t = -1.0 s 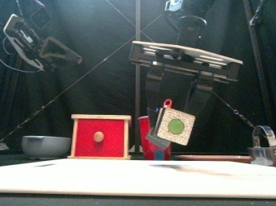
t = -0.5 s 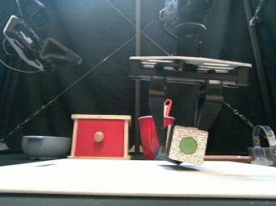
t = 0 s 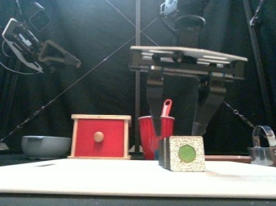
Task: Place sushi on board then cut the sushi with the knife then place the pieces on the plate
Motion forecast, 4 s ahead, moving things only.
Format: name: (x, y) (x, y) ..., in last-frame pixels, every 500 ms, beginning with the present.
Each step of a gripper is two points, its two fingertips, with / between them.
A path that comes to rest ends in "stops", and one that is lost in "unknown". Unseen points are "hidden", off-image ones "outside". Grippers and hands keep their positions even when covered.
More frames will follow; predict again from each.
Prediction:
left gripper: (79, 65)/(78, 66) (80, 66)/(78, 66) (81, 68)/(79, 69) (82, 71)/(81, 72) (82, 73)/(81, 74) (81, 75)/(80, 76) (80, 77)/(79, 78) (79, 78)/(78, 79) (78, 79)/(77, 80)
right gripper: (158, 137)/(196, 138) (159, 90)/(182, 96) (164, 90)/(181, 96) (170, 89)/(180, 96) (166, 91)/(172, 98) (158, 100)/(163, 107) (161, 104)/(167, 110) (162, 108)/(170, 114) (163, 111)/(172, 116)

